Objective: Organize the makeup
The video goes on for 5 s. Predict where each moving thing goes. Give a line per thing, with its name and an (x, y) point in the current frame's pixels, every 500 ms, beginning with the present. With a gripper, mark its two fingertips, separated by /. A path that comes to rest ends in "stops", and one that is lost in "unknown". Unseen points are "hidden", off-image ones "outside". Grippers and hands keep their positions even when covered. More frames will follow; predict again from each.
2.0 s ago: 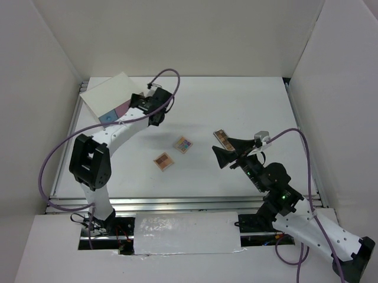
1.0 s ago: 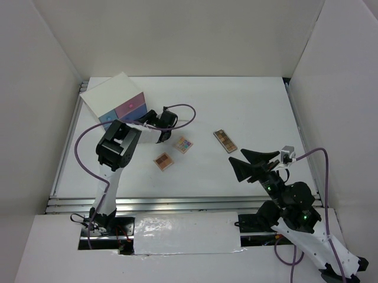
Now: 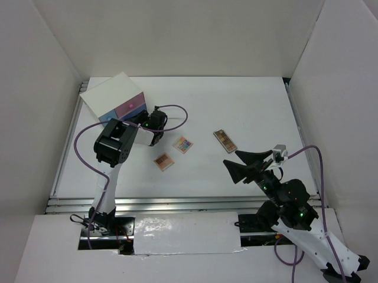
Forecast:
white drawer cabinet: (114, 102) (114, 102) (114, 102) (114, 101) (114, 102) (117, 103) (120, 105) (123, 107) (126, 108) stops
wide blue drawer: (125, 114) (125, 114) (125, 114) (124, 114) (126, 115) (132, 118) (140, 121) (147, 124) (150, 126) stops
square multicolour eyeshadow palette: (183, 144) (183, 144) (183, 144) (183, 144) (183, 144) (183, 144) (183, 144) hidden hidden (191, 143) (191, 143)
robot's left gripper: (124, 120)/(129, 125) (126, 117)/(130, 121) (125, 117)/(130, 122) (125, 118)/(128, 121) (127, 118)/(129, 121) (138, 121)/(140, 124) (148, 125)/(150, 128) (156, 128)/(158, 131) (158, 130)/(164, 136) (159, 119)/(173, 127) (151, 122)/(173, 125)
robot's right gripper: (223, 159)/(235, 150) (222, 159)/(234, 150) (221, 160)/(232, 151) (221, 160)/(232, 151) (221, 159)/(232, 151) (222, 159)/(233, 151) (223, 160)/(234, 151) (223, 160)/(234, 151) (224, 160)/(234, 151) (227, 152)/(241, 147) (220, 138)/(238, 140)

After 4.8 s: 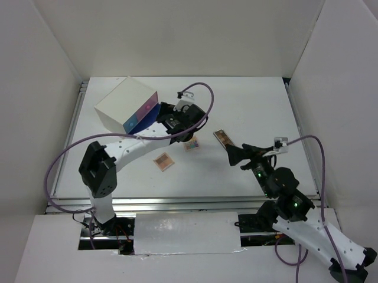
robot's left gripper: (157, 118)/(176, 122) (140, 124)/(161, 125) (143, 127)/(162, 129) (151, 130)/(169, 132) (155, 128)/(173, 130) (160, 126)/(180, 129) (155, 159)/(174, 151) (153, 166)/(170, 156) (153, 164)/(170, 153) (154, 166)/(170, 156) (158, 168)/(172, 161)
robot's right gripper: (226, 143)/(242, 143) (219, 141)/(237, 143) (216, 143)/(234, 143) (216, 143)/(234, 143) (216, 144)/(233, 143) (214, 144)/(232, 144) (218, 142)/(236, 144) (218, 145)/(235, 145) stops

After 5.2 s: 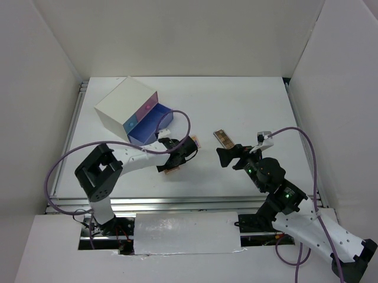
square brown eyeshadow palette: (170, 166) hidden hidden hidden hidden (146, 131) stops
square multicolour eyeshadow palette: (191, 143) (191, 143) (191, 143) (191, 143) (191, 143) (191, 143) (191, 142) (186, 141) hidden hidden (144, 135)
robot's left gripper: (161, 166)/(176, 160) (141, 125)/(156, 116) (138, 120)/(152, 113) (137, 125)/(153, 116) (161, 123)/(179, 117) (183, 144)/(201, 142) (185, 145)/(201, 142) (178, 143)/(194, 141) (142, 117)/(158, 110) (140, 123)/(155, 117) (139, 129)/(157, 122)
robot's right gripper: (217, 147)/(235, 146) (218, 147)/(235, 146) (218, 147)/(236, 146) (218, 147)/(235, 146) (220, 146)/(238, 146) (230, 144)/(247, 145) (229, 145)/(246, 146) (228, 145)/(245, 146) stops

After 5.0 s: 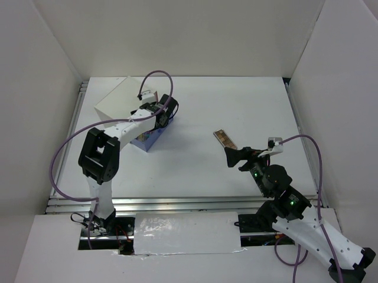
robot's left gripper: (139, 129)/(156, 122) (181, 127)/(200, 123) (212, 140)/(230, 135) (216, 141)/(233, 136) (214, 142)/(229, 139) (214, 143)/(230, 142) (203, 147)/(220, 146) (197, 147)/(215, 146) (222, 141)/(241, 139) (216, 141)/(233, 138) (211, 141)/(228, 140)
robot's right gripper: (225, 146)/(243, 147) (237, 142)/(253, 147) (244, 142)/(259, 149) (245, 143)/(260, 150) (248, 144)/(262, 150) (247, 145)/(261, 151) (247, 145)/(261, 152) (246, 146)/(260, 152) (249, 145)/(263, 153) stops

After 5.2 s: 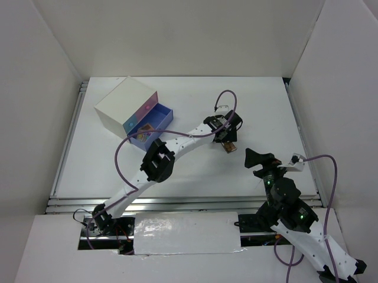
long brown eyeshadow palette: (225, 141) (225, 141) (224, 141) (224, 141) (224, 141) (224, 141) (223, 143) (213, 149) (200, 156) (196, 159) (196, 159)
robot's left gripper: (213, 141)/(231, 140) (211, 141)/(228, 140) (199, 144)/(217, 143) (208, 142)/(227, 143) (227, 137)/(245, 139) (227, 137)/(245, 140) (231, 138)/(248, 142) (223, 142)/(240, 143) (201, 147)/(219, 149) (186, 152)/(204, 152) (180, 161)/(200, 156)

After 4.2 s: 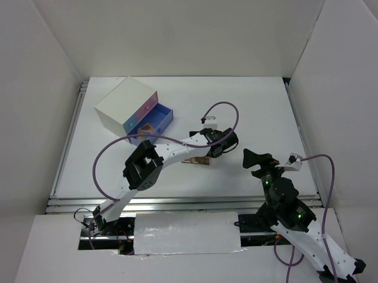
long brown eyeshadow palette: (196, 159) (196, 159) (196, 159) (196, 159) (196, 159) (195, 161) (192, 157) (188, 149) hidden hidden hidden
robot's left gripper: (191, 149)/(210, 148) (181, 161)/(200, 162) (184, 161)/(200, 150) (193, 166)/(205, 151) (184, 167)/(195, 152) (187, 166)/(196, 153) (185, 164)/(192, 154) (176, 136)/(187, 127) (155, 113)/(169, 111) (151, 100)/(164, 104) (148, 105)/(159, 111)

